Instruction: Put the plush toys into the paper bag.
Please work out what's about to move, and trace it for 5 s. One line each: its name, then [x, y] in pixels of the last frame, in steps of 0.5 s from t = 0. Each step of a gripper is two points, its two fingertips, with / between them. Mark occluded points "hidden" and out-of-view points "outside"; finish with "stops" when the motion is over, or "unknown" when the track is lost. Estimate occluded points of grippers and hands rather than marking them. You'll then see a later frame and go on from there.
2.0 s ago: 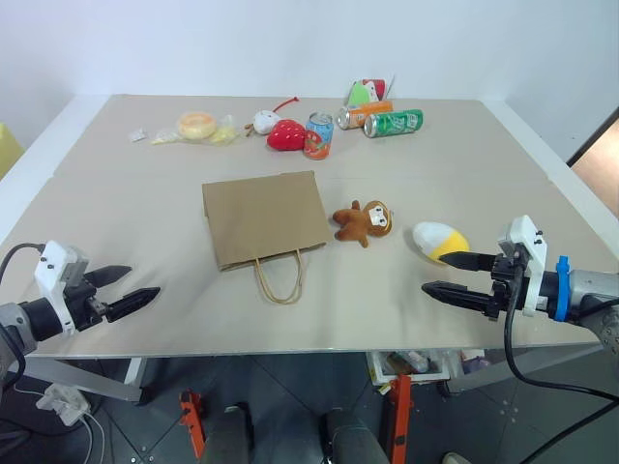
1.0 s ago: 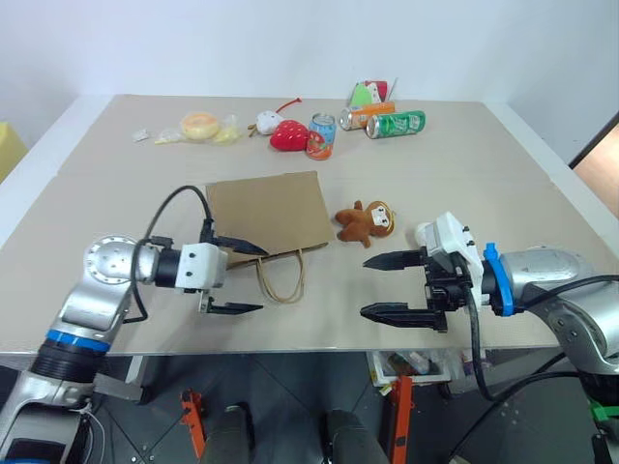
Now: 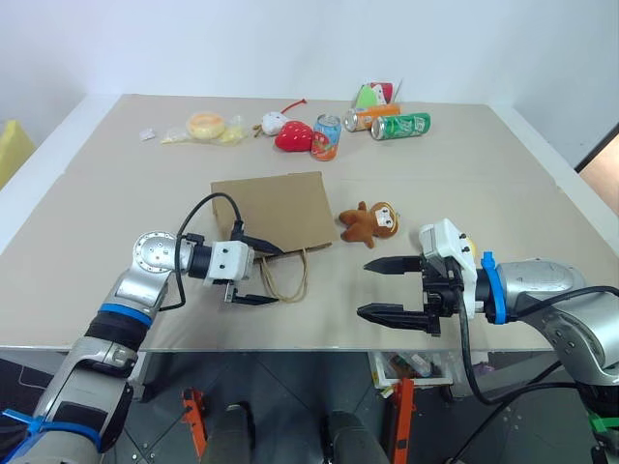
brown paper bag: [270, 220] [272, 222] [280, 218] [292, 226] [295, 225] [294, 228] [288, 221] [286, 233] [281, 231] [281, 230] [286, 233]
left gripper: [283, 253]/[280, 300] [283, 259]/[283, 280] [296, 229]/[298, 234] [319, 196]/[321, 200] [323, 196]/[325, 199] [314, 193]/[316, 196] [292, 129]/[295, 131] [319, 151]/[321, 155] [309, 161]/[312, 164] [310, 172]/[313, 175] [323, 185]/[326, 189]
right gripper: [364, 267]/[357, 311] [362, 266]/[356, 310] [361, 262]/[353, 306] [348, 226]/[334, 250] [322, 232]/[319, 237] [309, 232]/[308, 239] [309, 242]/[307, 251] [309, 245]/[307, 253] [354, 225]/[342, 239] [420, 205]/[390, 230] [460, 220]/[427, 238]

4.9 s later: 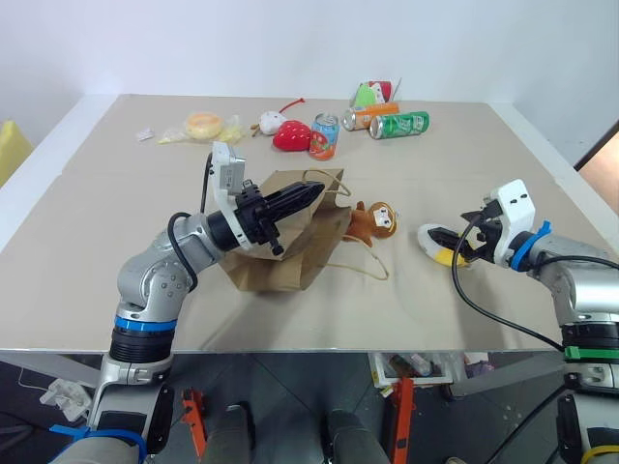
brown paper bag: [285, 233] [288, 233] [288, 233] [279, 233] [268, 237] stops
white and yellow plush toy: [444, 246] [452, 249] [447, 232] [373, 209] [330, 232] [311, 235] [292, 238] [284, 242] [282, 244] [280, 246] [277, 247]
brown monkey plush toy: [367, 222] [367, 222] [367, 222] [367, 222] [367, 222] [367, 222] [367, 222] [367, 222] [368, 222] [369, 222] [379, 221]
left gripper: [322, 183]/[325, 187] [327, 193]/[329, 196] [328, 194]/[331, 197] [314, 184]/[316, 187] [318, 187]/[320, 189] stops
right gripper: [460, 215]/[427, 232] [458, 241]/[423, 263] [450, 227]/[427, 241] [372, 212]/[361, 227] [332, 227]/[325, 246] [327, 214]/[319, 243] [322, 201]/[313, 239] [340, 204]/[330, 237] [353, 208]/[345, 232] [366, 212]/[361, 227] [376, 210]/[373, 218]

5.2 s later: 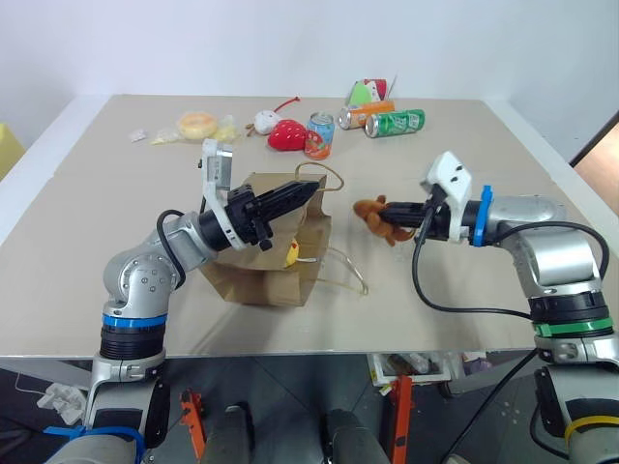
brown paper bag: [267, 241] [260, 238] [252, 235] [251, 245] [251, 251] [253, 255] [253, 254] [252, 255] [251, 255] [271, 241] [294, 225]
left gripper: [318, 182]/[320, 186] [315, 180]/[317, 184] [311, 177]/[313, 181] [319, 184]/[321, 188] [319, 184]/[321, 188] [319, 184]/[321, 188] [320, 184]/[322, 188] [321, 184]/[323, 188] [322, 185]/[324, 188] [323, 155]/[325, 158] [324, 123]/[327, 127]
right gripper: [381, 208]/[378, 215] [327, 214]/[324, 221] [280, 206]/[278, 213] [278, 221]/[276, 228] [271, 232]/[269, 252] [302, 213]/[292, 244] [331, 213]/[320, 238] [339, 240]/[333, 255] [346, 268]/[345, 272] [352, 223]/[351, 228] [360, 167]/[357, 174]

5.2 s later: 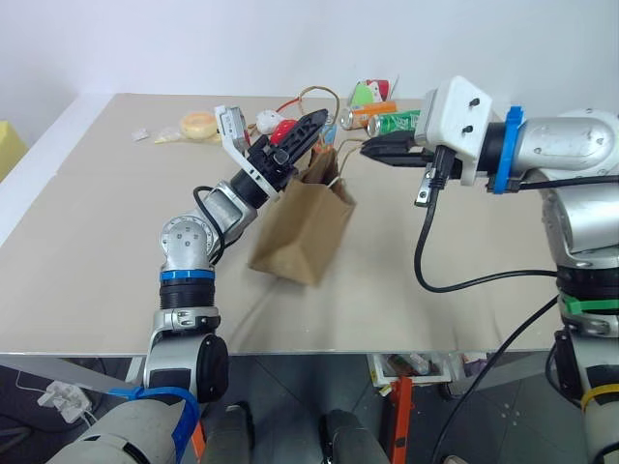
brown paper bag: [303, 218] [305, 222] [288, 222] [304, 218] [313, 218] [313, 218] [313, 218] [310, 218] [293, 218] [275, 218] [278, 218]
white and yellow plush toy: hidden hidden hidden hidden [316, 217] [316, 217] [316, 217] [314, 217] [296, 214] [277, 212] hidden
left gripper: [325, 110]/[328, 114] [312, 125]/[315, 129] [295, 140]/[298, 143] [303, 151]/[305, 154] [299, 129]/[302, 131] [286, 161]/[293, 175] [274, 193]/[285, 218] [264, 218]/[279, 251] [247, 213]/[265, 246] [231, 207]/[252, 241] [233, 209]/[253, 234]
right gripper: [363, 145]/[360, 152] [339, 161]/[336, 167] [298, 176]/[295, 182] [287, 189]/[284, 195] [335, 131]/[318, 185] [342, 173]/[330, 209] [348, 215]/[342, 233] [341, 243]/[340, 248] [301, 240]/[300, 245] [261, 237]/[260, 242] [281, 235]/[279, 239]

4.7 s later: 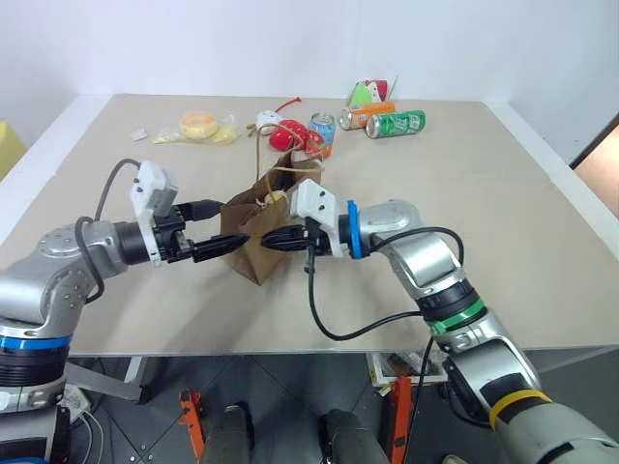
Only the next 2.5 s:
brown paper bag: [272, 218] [283, 218] [294, 217] [302, 217] [319, 249] [318, 255]
white and yellow plush toy: [274, 212] hidden hidden [309, 209] [333, 248] [334, 253]
left gripper: [226, 205]/[251, 237] [238, 211]/[254, 232] [249, 218]/[258, 226] [256, 214]/[261, 218] [264, 230]/[270, 237] [264, 229]/[270, 251]
right gripper: [262, 239]/[260, 244] [293, 232]/[291, 237] [324, 225]/[322, 230] [380, 212]/[378, 217] [441, 205]/[439, 211] [436, 209]/[433, 214]

